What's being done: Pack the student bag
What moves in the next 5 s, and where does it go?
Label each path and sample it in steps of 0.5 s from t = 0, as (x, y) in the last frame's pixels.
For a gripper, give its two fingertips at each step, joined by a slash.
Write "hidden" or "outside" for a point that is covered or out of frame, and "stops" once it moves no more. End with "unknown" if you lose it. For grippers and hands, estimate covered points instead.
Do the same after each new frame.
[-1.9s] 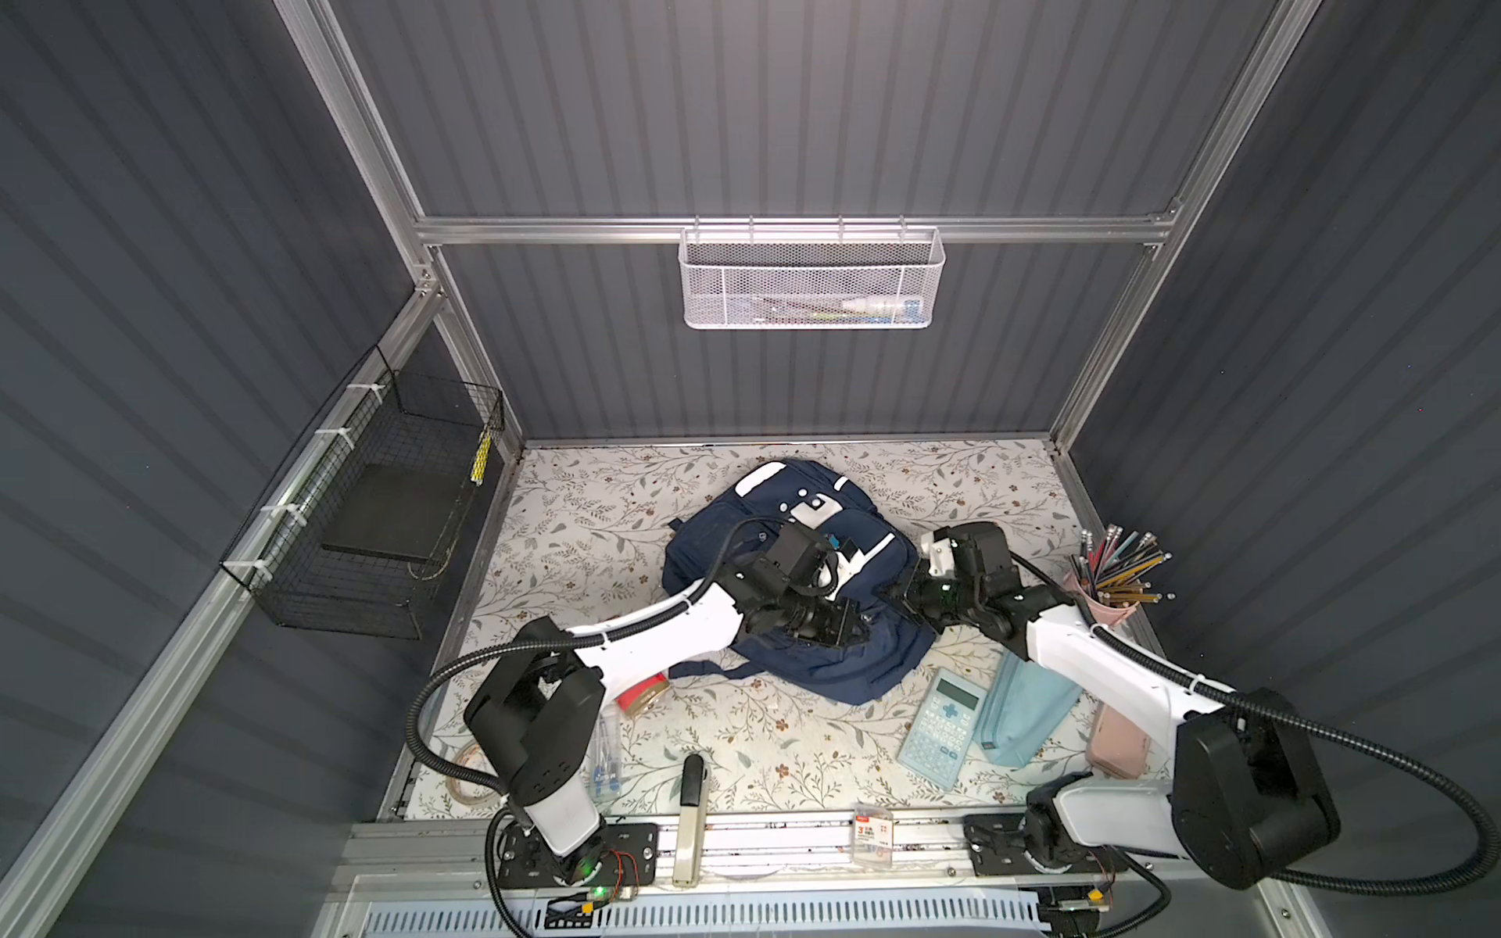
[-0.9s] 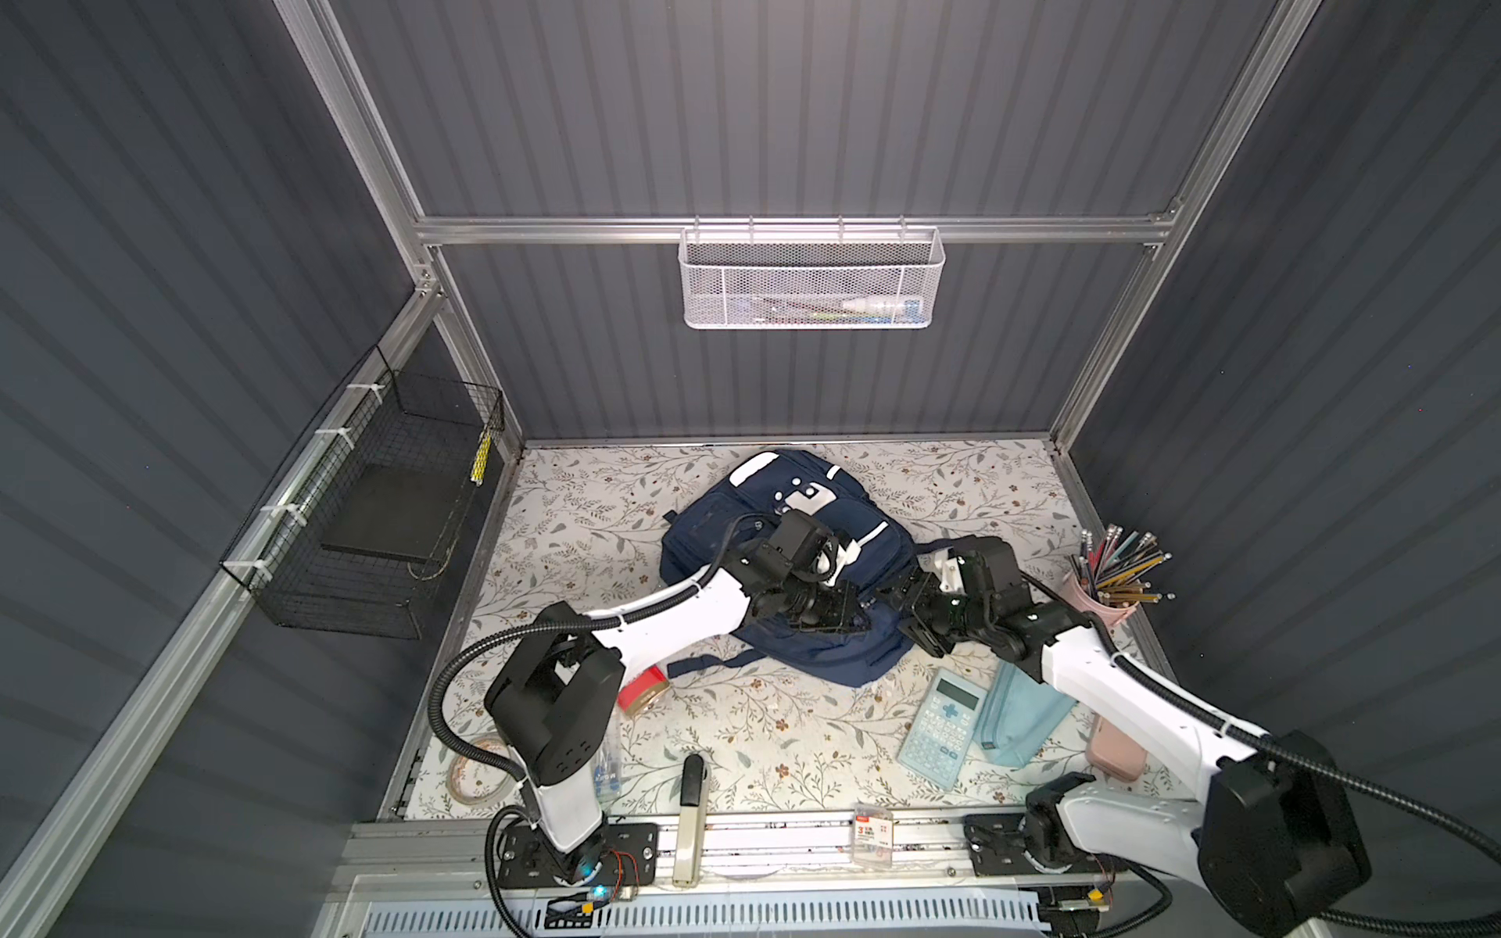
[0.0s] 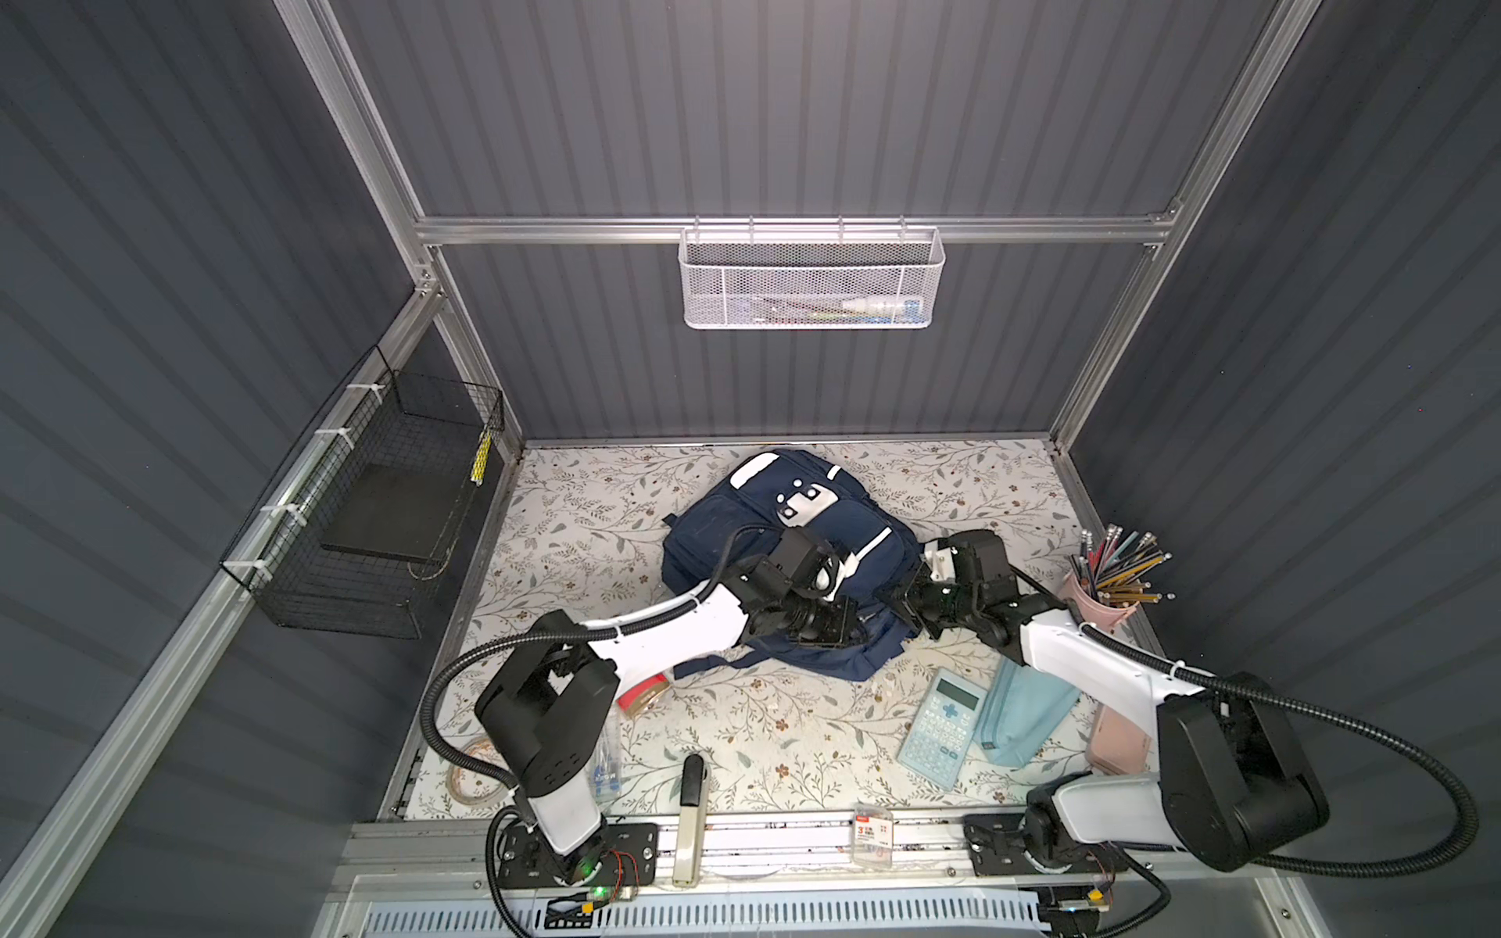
robot's left gripper: (863, 637)/(865, 637) (811, 623)/(814, 623) (784, 610)/(786, 609) (820, 625)/(822, 625) (834, 634)/(836, 634) (789, 603)/(791, 603) (755, 591)/(757, 591) (748, 588)/(752, 587) (695, 570)/(743, 557) (751, 578)/(800, 590) (808, 577)/(859, 605)
robot's right gripper: (878, 590)/(880, 592) (884, 576)/(886, 577) (894, 565)/(914, 579) (843, 584)/(866, 607) (848, 595)/(848, 595) (850, 579)/(851, 580) (852, 576)/(853, 576) (844, 572)/(845, 572) (843, 559)/(875, 567) (903, 599)/(958, 612) (908, 714)/(963, 741)

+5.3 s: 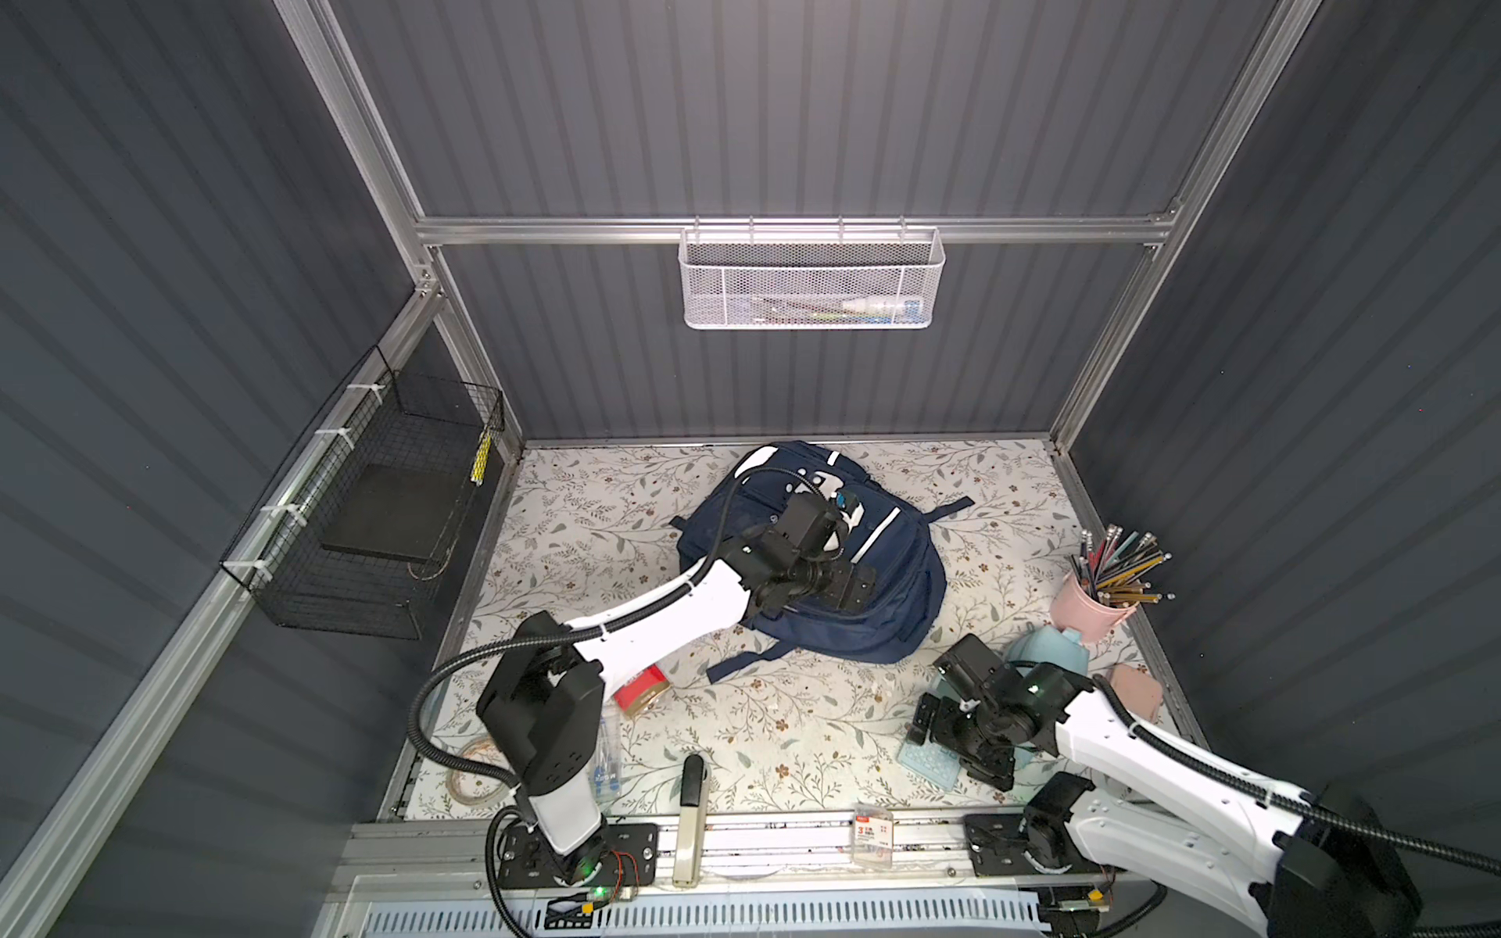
light blue calculator: (943, 729) (940, 726) (931, 716) (939, 704) (961, 688) (971, 670) (956, 639) (907, 589) (839, 564) (809, 567) hidden
robot's left gripper: (823, 560)/(875, 586) (821, 562)/(873, 588) (813, 559)/(863, 588) (809, 559)/(857, 593) (845, 556)/(885, 602) (873, 593)/(874, 593) (860, 545)/(861, 546) (862, 536)/(863, 536) (880, 473)/(881, 474) (844, 505)/(862, 512) (791, 579)/(838, 621)
robot's right gripper: (905, 734)/(960, 766) (899, 719)/(957, 745) (891, 700)/(941, 714) (908, 701)/(959, 716) (941, 668)/(991, 689) (941, 659)/(990, 678) (932, 637)/(981, 654) (879, 571)/(920, 589) (809, 532)/(842, 555) stops

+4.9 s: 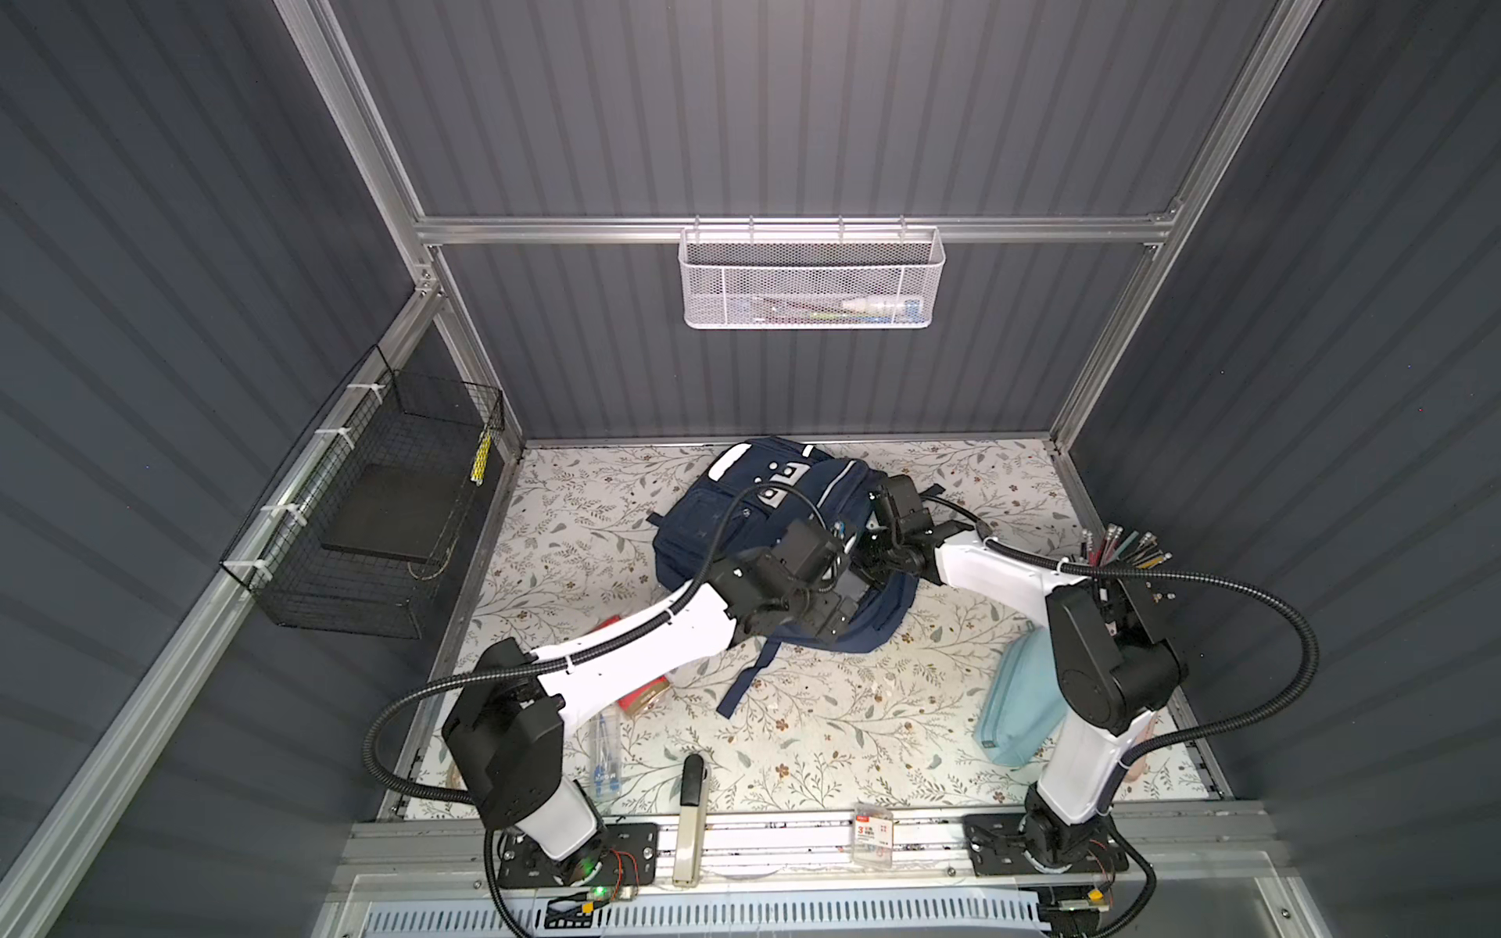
light blue pencil pouch: (1030, 696) (1030, 696) (1030, 696) (1030, 696) (1030, 696) (1030, 696) (1030, 696) (1026, 695) (1023, 692) (1007, 671) (987, 644)
robot's left gripper: (795, 570)/(845, 610) (817, 552)/(818, 553) (830, 532)/(833, 534) (803, 511)/(806, 513) (805, 527)/(808, 528) (805, 544)/(808, 545) (814, 550)/(817, 551) stops
robot's right gripper: (813, 534)/(848, 561) (814, 535)/(842, 559) (797, 528)/(814, 541) (774, 514)/(796, 530) (831, 538)/(866, 556) (930, 617)/(981, 648) (1000, 649)/(1048, 683) (1014, 668)/(1029, 677) (998, 657)/(998, 657) (977, 650)/(1012, 670) (994, 682)/(1001, 685)

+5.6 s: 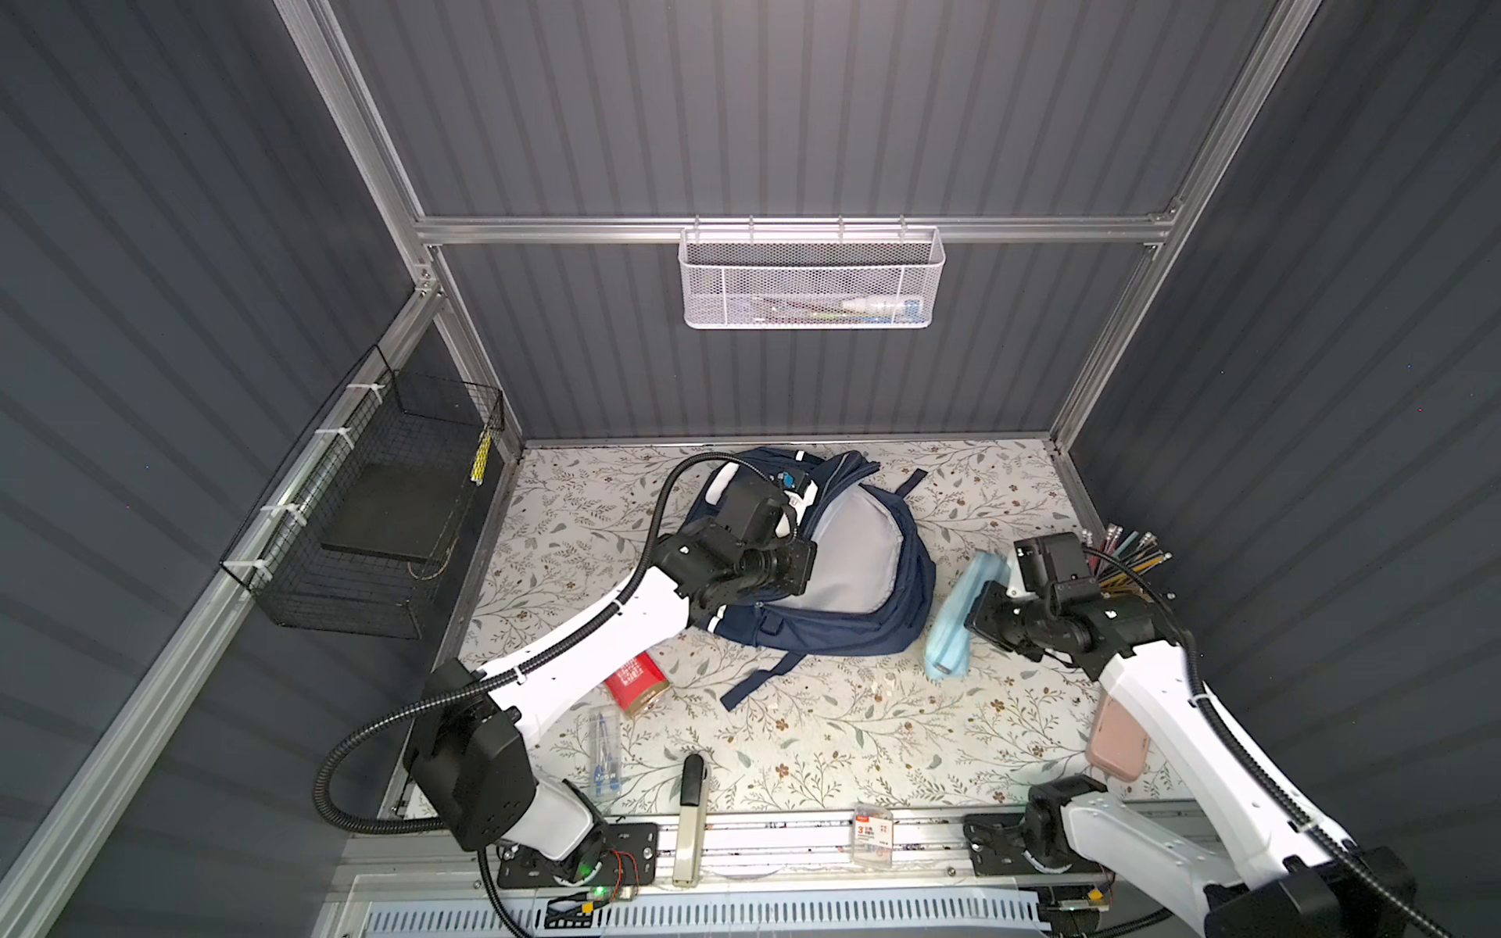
navy blue backpack: (804, 553) (801, 548) (785, 535) (774, 538) (775, 543) (776, 549) (774, 552) stops
light blue pencil pouch: (964, 614) (852, 501) (818, 471) hidden hidden hidden hidden hidden hidden hidden hidden
robot's left gripper: (812, 554)/(815, 556) (797, 526)/(800, 527) (800, 493)/(803, 493) (792, 490)/(795, 491) (787, 500)/(790, 501) (790, 511)/(793, 512) (801, 534)/(804, 535) (800, 536)/(802, 537) (730, 540)/(784, 543) (666, 581)/(729, 575) (582, 709)/(642, 679)
robot's right gripper: (969, 616)/(970, 616) (842, 498)/(842, 498) (780, 498)/(780, 498) (744, 536)/(745, 536) (754, 539)/(777, 545) (836, 555)/(866, 562) (869, 609)/(905, 620) (801, 623)/(852, 615) (708, 680)/(755, 657) (711, 654)/(756, 639) (703, 667)/(742, 654)

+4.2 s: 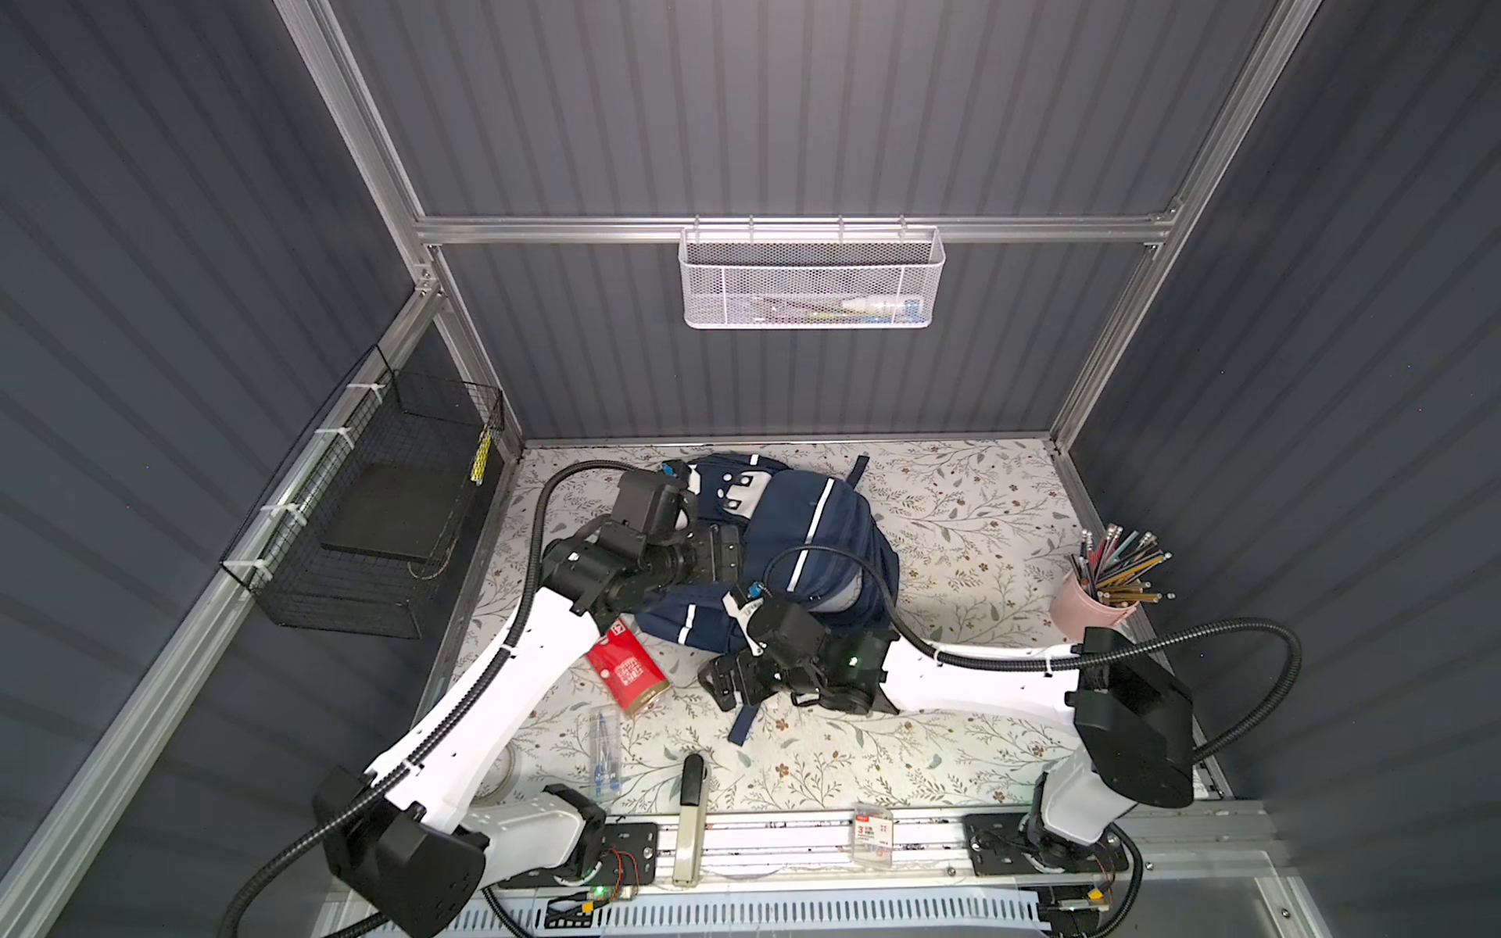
clear plastic pen case: (605, 750) (605, 750) (605, 750) (605, 750) (625, 737) (651, 724) (680, 704) (690, 695) (690, 694) (693, 691) (710, 674)
robot's left gripper: (686, 552)/(747, 551) (617, 633)/(683, 617) (580, 749)/(631, 715) (587, 763)/(633, 726) (614, 743)/(642, 721) (637, 742)/(661, 718) (681, 712)/(704, 686) (637, 644)/(666, 611) (635, 584)/(676, 561) (657, 571)/(696, 550) (679, 567)/(715, 549)
robot's right gripper: (700, 675)/(747, 652) (703, 658)/(746, 644) (715, 657)/(750, 649) (735, 634)/(763, 635) (740, 624)/(766, 628) (742, 628)/(769, 631) (742, 654)/(774, 643) (708, 699)/(735, 654) (693, 721)/(708, 668) (697, 706)/(707, 670) (723, 695)/(731, 670)

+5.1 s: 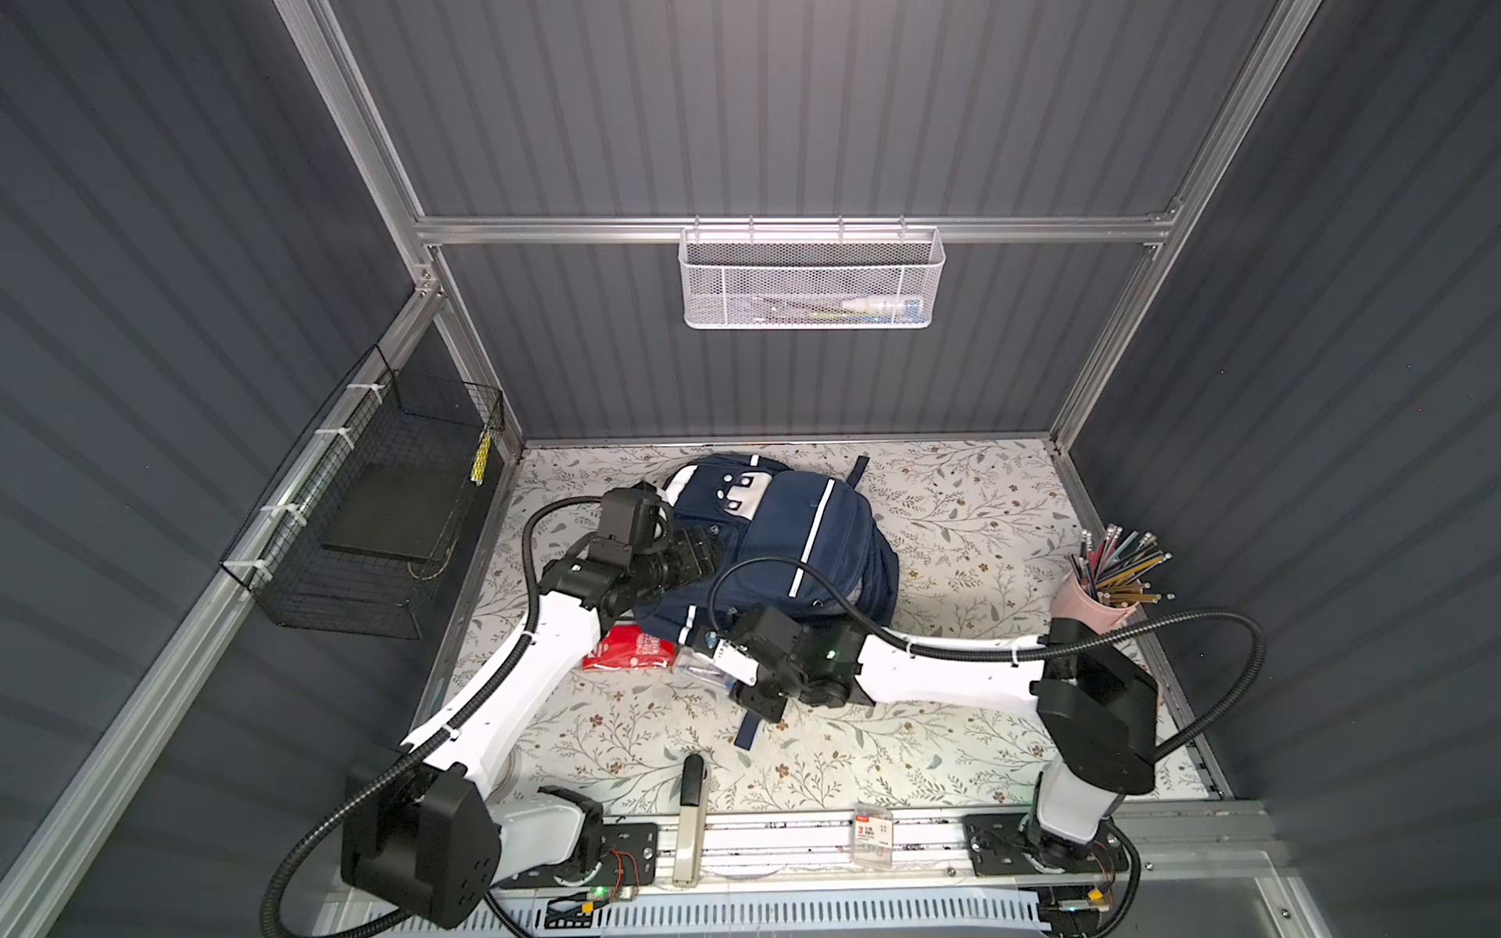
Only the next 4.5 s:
navy blue backpack: (765, 556) (765, 556) (765, 556) (765, 556) (762, 553) (753, 549) (746, 551) (733, 541) stops
clear plastic pen case: (713, 671) (821, 643) (901, 605) (901, 591) (809, 542) hidden hidden hidden hidden hidden
robot's left gripper: (685, 565)/(723, 548) (770, 536)/(822, 548) (803, 572)/(856, 603) (829, 575)/(831, 577) (796, 516)/(799, 517) (797, 525)/(799, 526) (815, 557)/(830, 561) (741, 525)/(801, 522) (649, 595)/(685, 565) (674, 574)/(683, 559)
robot's right gripper: (729, 692)/(739, 668) (830, 672)/(847, 656) (897, 633)/(919, 629) (881, 608)/(902, 606) (792, 554)/(811, 552) (754, 566)/(785, 571) (824, 595)/(856, 600) (793, 635)/(829, 632) (723, 614)/(759, 610) (713, 621)/(748, 615)

